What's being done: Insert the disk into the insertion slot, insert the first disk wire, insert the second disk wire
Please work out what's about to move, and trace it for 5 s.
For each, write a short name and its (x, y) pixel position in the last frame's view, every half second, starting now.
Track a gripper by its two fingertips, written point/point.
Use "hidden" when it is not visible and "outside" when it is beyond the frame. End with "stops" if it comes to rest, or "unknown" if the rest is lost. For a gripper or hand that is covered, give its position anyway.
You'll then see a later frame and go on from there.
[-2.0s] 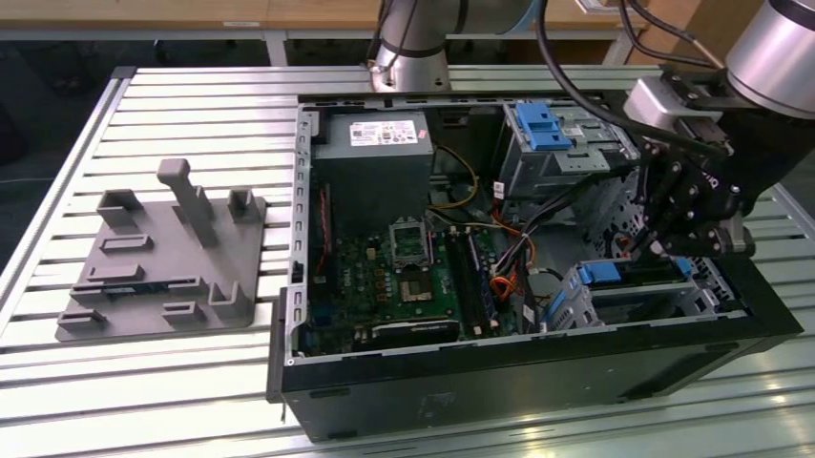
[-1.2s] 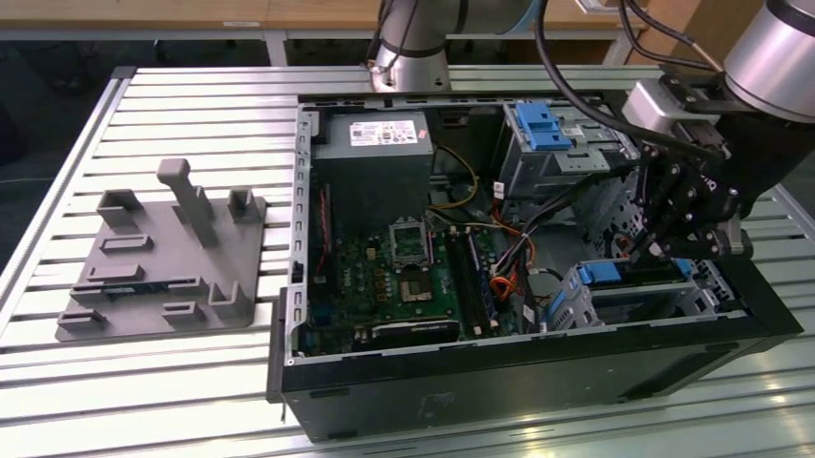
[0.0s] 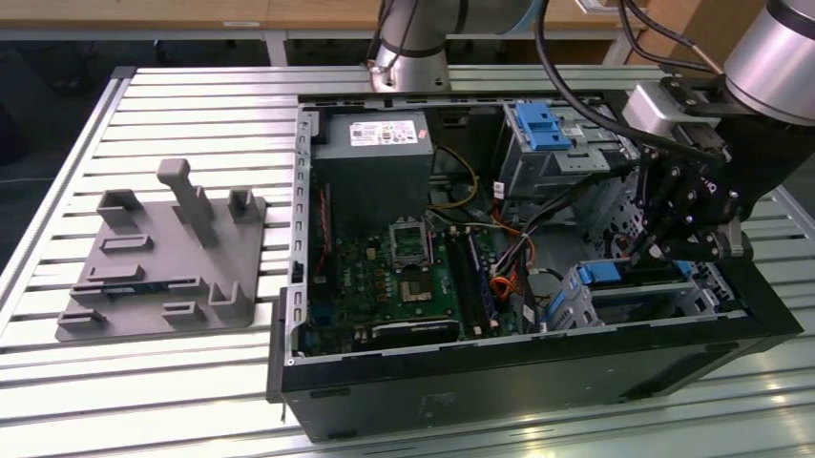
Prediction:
gripper: (637, 262)/(639, 266) (637, 262)/(639, 266) (637, 262)/(639, 266) (636, 263)/(638, 267) (635, 263)/(638, 267) (634, 264)/(637, 268) (634, 265)/(637, 270) (633, 256)/(642, 272) (642, 240)/(655, 261) (655, 224)/(668, 246) (661, 210)/(675, 231)

